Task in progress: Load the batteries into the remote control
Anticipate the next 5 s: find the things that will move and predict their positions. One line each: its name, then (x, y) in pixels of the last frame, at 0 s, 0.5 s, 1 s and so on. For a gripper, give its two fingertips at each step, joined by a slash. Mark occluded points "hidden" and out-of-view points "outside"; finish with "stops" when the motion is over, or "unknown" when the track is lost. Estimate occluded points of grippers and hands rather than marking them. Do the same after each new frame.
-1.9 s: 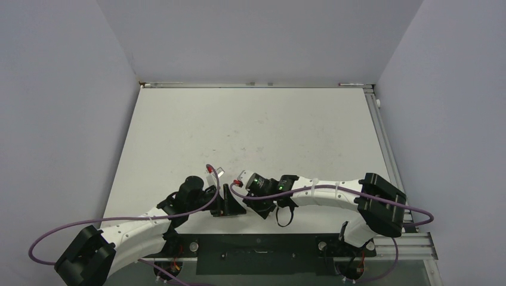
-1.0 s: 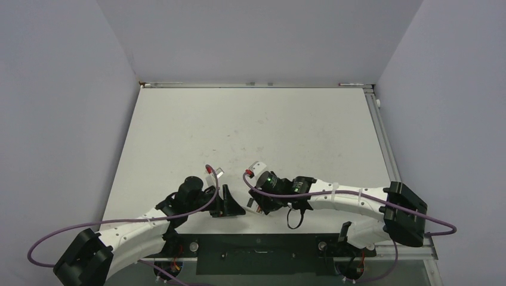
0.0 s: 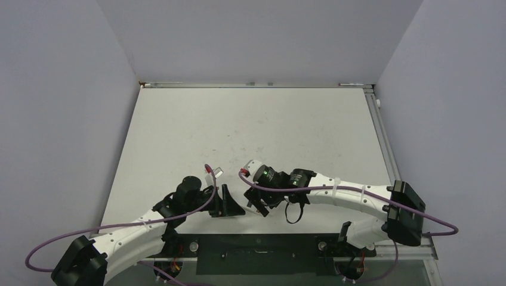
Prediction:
right gripper: (251, 205)/(259, 202) (252, 206)/(260, 204) (254, 208)/(261, 205) (256, 209)/(262, 206) (257, 209)/(262, 207) (255, 210)/(259, 206) (247, 212)/(252, 205) (241, 212)/(246, 205) (239, 212)/(244, 205) (243, 216)/(249, 201) (255, 226)/(265, 189)

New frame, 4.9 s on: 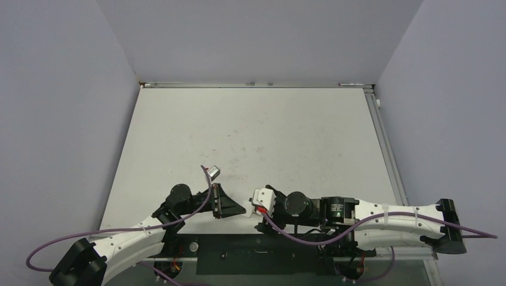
left gripper: (247, 212)/(244, 209) (246, 211)/(244, 208) (246, 210)/(244, 208) (246, 210)/(244, 208) (245, 210)/(244, 205) (240, 207)/(239, 201) (235, 202)/(232, 198) stops
right gripper: (255, 227)/(265, 190) (251, 220)/(267, 183) (247, 218)/(264, 186) (247, 217)/(262, 188) (250, 217)/(263, 189) (250, 214)/(260, 194) (250, 210)/(256, 202) (248, 209)/(254, 202) stops

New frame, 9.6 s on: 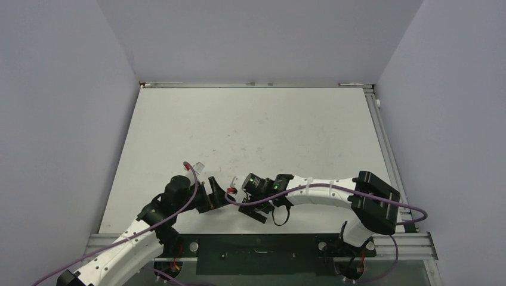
left gripper: (233, 201)/(230, 196) (235, 200)/(235, 195) (239, 196)/(240, 192) (241, 197)/(243, 194) (241, 204)/(243, 201) (241, 207)/(243, 204) (241, 208)/(242, 205) (240, 208)/(242, 205) (237, 207)/(239, 203) (233, 206)/(236, 202) (232, 207)/(234, 203)
right gripper: (240, 209)/(251, 196) (258, 211)/(274, 197) (267, 213)/(282, 204) (269, 214)/(275, 205) (272, 213)/(274, 203) (272, 212)/(273, 203) (271, 211)/(272, 204) (264, 209)/(266, 204) (259, 209)/(274, 200) (262, 214)/(275, 198) (260, 221)/(268, 202)

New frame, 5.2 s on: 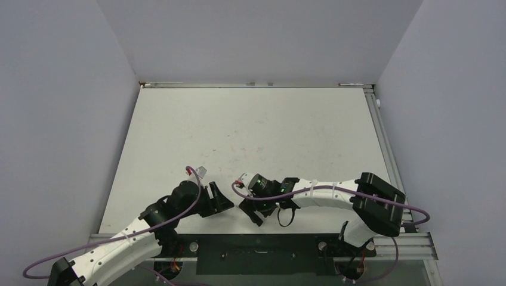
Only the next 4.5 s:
white remote control with red keypad: (252, 208) (252, 207) (258, 196) (246, 198) (241, 204) (242, 202) (245, 196) (247, 191) (253, 191) (253, 191)
left gripper: (232, 208)/(234, 205) (231, 210)/(233, 206) (236, 209)/(242, 204) (239, 202)/(245, 196) (238, 201)/(244, 195) (239, 200)/(246, 195) (241, 193)/(250, 189) (239, 186)/(253, 182) (239, 186)/(260, 182) (237, 177)/(254, 171)
right gripper: (258, 225)/(266, 204) (255, 221)/(263, 206) (258, 210)/(267, 205) (244, 214)/(253, 208) (242, 218)/(249, 212) (244, 215)/(252, 210) (258, 199)/(272, 199) (283, 205)/(302, 205) (286, 202)/(311, 202) (289, 189)/(322, 189)

